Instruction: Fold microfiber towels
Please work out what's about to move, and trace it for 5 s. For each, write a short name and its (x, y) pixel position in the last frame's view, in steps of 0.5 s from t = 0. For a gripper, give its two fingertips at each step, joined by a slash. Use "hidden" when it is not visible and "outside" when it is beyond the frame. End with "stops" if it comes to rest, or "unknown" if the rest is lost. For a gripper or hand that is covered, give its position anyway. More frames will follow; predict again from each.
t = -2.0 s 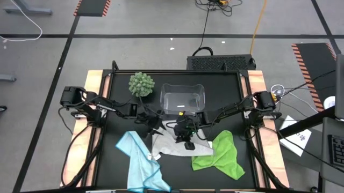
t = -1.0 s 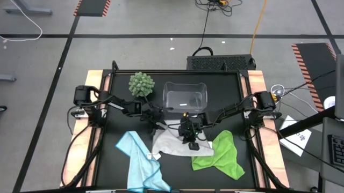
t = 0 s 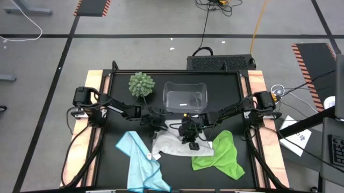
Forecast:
left gripper: (167, 130)/(168, 127) (167, 125)/(169, 123) (162, 123)/(164, 122) (163, 129)/(165, 126) (165, 129)/(166, 125) (166, 128)/(168, 124) (171, 128)/(172, 124) stops

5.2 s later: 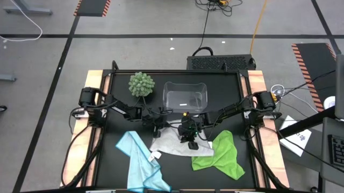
left gripper: (170, 127)/(171, 125) (166, 125)/(167, 123) (166, 125)/(167, 123) (164, 124)/(165, 123) (163, 124)/(164, 122) (163, 124)/(164, 122) (162, 124)/(163, 122) stops
right gripper: (181, 144)/(180, 141) (180, 142)/(179, 139) (180, 142)/(179, 139) (179, 141)/(178, 139) (176, 134)/(175, 131) (176, 129)/(175, 126) (179, 126)/(178, 123) (182, 126)/(181, 123) (185, 135)/(184, 130) (188, 143)/(186, 137) (189, 151)/(187, 145)

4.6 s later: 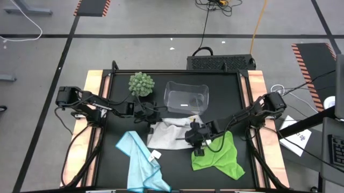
left gripper: (162, 122)/(163, 120) (159, 123)/(161, 122) (159, 125)/(160, 123) (159, 130)/(159, 125) (155, 134)/(156, 128) (153, 133)/(153, 127) (152, 131)/(152, 125) (152, 131)/(152, 125) (155, 133)/(156, 127) (157, 133)/(159, 128) (159, 132)/(161, 129)
right gripper: (189, 145)/(187, 139) (190, 153)/(187, 146) (190, 158)/(186, 151) (187, 157)/(185, 150) (184, 144)/(183, 137) (182, 137)/(182, 132) (182, 139)/(181, 135) (180, 140)/(180, 136) (178, 139)/(178, 136) (178, 141)/(178, 138) (178, 142)/(177, 139)

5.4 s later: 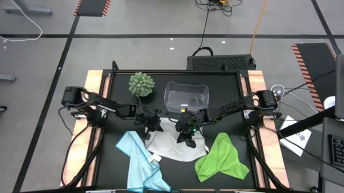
left gripper: (161, 132)/(163, 130) (156, 135)/(158, 134) (152, 136)/(154, 134) (151, 133)/(153, 131) (150, 134)/(151, 132) (149, 134)/(151, 132) (149, 134)/(151, 132) (151, 134)/(153, 132) (154, 133)/(156, 132) (155, 131)/(157, 129) (154, 126)/(156, 124)
right gripper: (177, 143)/(177, 140) (178, 143)/(177, 140) (178, 144)/(177, 140) (177, 142)/(175, 137) (171, 134)/(169, 130) (171, 135)/(168, 132) (171, 136)/(167, 134) (169, 136)/(165, 133) (166, 135)/(162, 132) (164, 134)/(161, 131) (165, 132)/(162, 129)

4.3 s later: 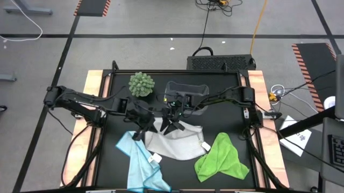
gray microfiber towel: (175, 139) (174, 138) (174, 137) (172, 135) (172, 135) (173, 133) (174, 132) (174, 131) (174, 130) stops
left gripper: (156, 133)/(157, 131) (155, 128)/(156, 126) (154, 123)/(155, 121) (151, 121)/(152, 119) (146, 126)/(148, 124) (144, 128)/(145, 126) (143, 129)/(144, 127) (144, 122)/(146, 120) (146, 114)/(148, 112) (149, 108)/(151, 106) (151, 106)/(153, 104)
right gripper: (164, 135)/(160, 131) (165, 132)/(161, 130) (166, 130)/(162, 128) (170, 137)/(168, 134) (175, 138)/(173, 134) (178, 140)/(176, 136) (185, 137)/(184, 134) (189, 133)/(189, 130) (192, 129)/(192, 126) (194, 124)/(194, 121) (195, 121)/(194, 118)

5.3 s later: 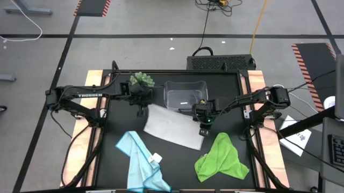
left gripper: (152, 105)/(153, 103) (150, 108)/(154, 99) (152, 122)/(154, 104) (151, 123)/(154, 106) (144, 130)/(147, 119) (147, 140)/(150, 131) (146, 139)/(149, 130) (148, 137)/(150, 129) (151, 135)/(152, 132) stops
right gripper: (195, 121)/(195, 117) (196, 120)/(196, 115) (198, 120)/(197, 112) (199, 121)/(198, 113) (200, 142)/(199, 132) (196, 150)/(196, 140) (195, 150)/(195, 140) (195, 149)/(195, 140) (195, 147)/(195, 144) (187, 140)/(187, 137) (176, 134)/(175, 131)

